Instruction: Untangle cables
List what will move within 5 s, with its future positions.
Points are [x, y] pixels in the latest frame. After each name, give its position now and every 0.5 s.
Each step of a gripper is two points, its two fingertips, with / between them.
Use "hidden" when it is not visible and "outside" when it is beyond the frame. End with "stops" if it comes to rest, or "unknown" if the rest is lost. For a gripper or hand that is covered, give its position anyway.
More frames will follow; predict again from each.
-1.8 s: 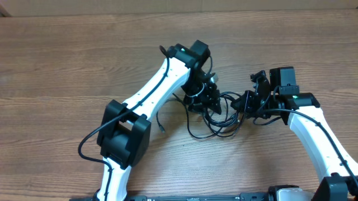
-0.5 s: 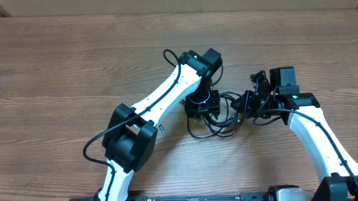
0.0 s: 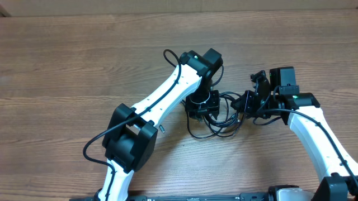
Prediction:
robot's left gripper: [204, 121]/[217, 119] [205, 121]/[216, 119] [204, 121]/[214, 119] [206, 118]/[206, 118] [169, 96]/[177, 92] [195, 112]/[210, 109] [200, 122]/[215, 121] [201, 121]/[215, 118] [204, 121]/[217, 117] [205, 125]/[215, 122] [209, 120]/[213, 118]

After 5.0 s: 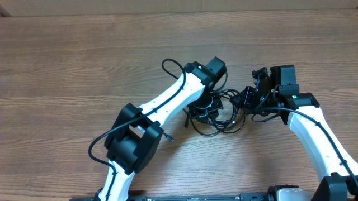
black cable with silver plugs: [211, 113] [209, 114] [207, 114] [206, 113] [206, 112] [207, 113] [208, 113] [216, 104] [217, 104] [212, 111] [211, 112]
long black USB cable: [219, 111] [217, 110] [215, 110] [213, 108] [213, 103] [214, 105] [213, 106] [226, 88] [223, 82] [208, 97] [204, 99]
short black USB cable: [221, 112] [219, 112] [217, 112] [215, 111] [214, 107] [215, 108] [214, 109] [223, 100] [223, 101] [211, 106] [208, 107]
robot's left gripper: [209, 120]/[213, 118] [208, 120]/[219, 117] [209, 123]/[210, 123] [193, 111]/[193, 111] [194, 100]/[194, 100] [180, 98]/[185, 97] [170, 98]/[176, 98] [164, 96]/[169, 96] [165, 95]/[169, 95] [154, 74]/[163, 72] [164, 78]/[180, 78]
robot's right gripper: [233, 101]/[233, 101] [232, 101]/[232, 101] [232, 101]/[232, 101] [235, 110]/[235, 110] [236, 113]/[236, 113] [238, 112]/[238, 112] [235, 101]/[235, 101] [238, 62]/[238, 62] [235, 50]/[235, 50] [222, 57]/[230, 53] [241, 77]/[260, 77]

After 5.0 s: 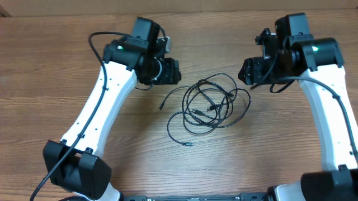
black cable with silver plugs: [211, 112] [211, 112] [211, 112] [211, 112] [210, 112] [210, 107] [217, 91] [227, 70] [233, 65] [242, 63] [262, 71]
long black USB cable: [204, 99] [204, 99] [204, 99] [201, 98] [188, 94] [179, 93] [182, 94] [185, 91] [186, 91] stops
short black USB cable: [208, 107] [208, 107] [208, 107] [207, 106] [202, 102] [198, 99] [200, 96] [204, 94] stops
robot's left gripper: [164, 78]/[180, 78] [187, 86]/[204, 87] [208, 100]/[225, 102] [208, 108]/[208, 108] [156, 79]/[156, 79] [123, 81]/[125, 80] [118, 84]/[121, 83] [122, 83]/[129, 80] [126, 83]/[134, 80] stops
robot's right gripper: [241, 77]/[260, 77] [250, 82]/[269, 87] [256, 96]/[271, 102] [246, 105]/[255, 109] [244, 107]/[245, 107] [238, 100]/[238, 100] [254, 35]/[254, 35] outside outside outside outside

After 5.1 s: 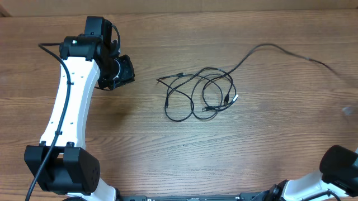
black cable with silver plugs: [266, 73] [266, 73] [266, 73] [266, 73] [266, 73] [260, 59] [259, 41] [276, 46] [320, 79] [323, 101] [322, 105]
robot's left gripper: [126, 83]/[134, 80] [126, 83]/[134, 79] [128, 83]/[136, 80] [127, 83]/[137, 79] [130, 84]/[140, 80] [133, 84]/[143, 81] stops
robot's right gripper: outside [312, 20]/[333, 36] [270, 44]/[289, 57] [247, 51]/[264, 59] [240, 52]/[252, 59] [235, 53]/[235, 53] outside [289, 8]/[289, 8] outside outside [333, 44]/[351, 61]

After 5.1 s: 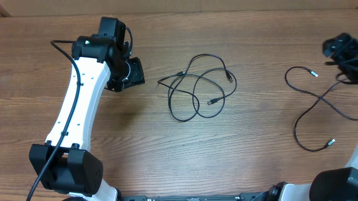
long black USB cable: [190, 85] [190, 85] [190, 85] [190, 85] [190, 85] [189, 86] [185, 74] [201, 46] [227, 42] [262, 68] [271, 89]
robot's left gripper: [131, 85]/[144, 81] [131, 84]/[144, 80] [131, 84]/[144, 80] [128, 85]/[140, 81] [97, 92]/[117, 82] [90, 94]/[110, 82] [90, 94]/[110, 82] [90, 94]/[110, 82] [98, 89]/[119, 77] [113, 85]/[135, 76] [113, 86]/[135, 77]
robot's right gripper: [323, 45]/[341, 61] [263, 51]/[284, 59] [236, 67]/[257, 72] [215, 78]/[237, 80] [179, 89]/[199, 79] [170, 98]/[178, 92] [170, 71]/[170, 71] outside outside outside outside

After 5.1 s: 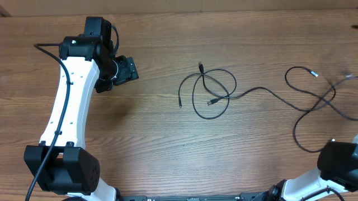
long black USB cable: [271, 93] [274, 91] [274, 91] [274, 91] [274, 91] [274, 91] [275, 91] [272, 89] [268, 87] [265, 100] [263, 108]
short black USB cable: [209, 92] [209, 92] [209, 92] [209, 92] [209, 92] [209, 92] [210, 93] [211, 97] [213, 102] stops
robot's right gripper: outside [306, 41]/[330, 62] [255, 68]/[278, 82] [238, 85]/[256, 95] [235, 91]/[252, 102] [240, 96]/[247, 101] [242, 102]/[244, 103] [241, 110]/[241, 110] [247, 76]/[247, 76] [261, 57]/[261, 57] [259, 74]/[265, 76]

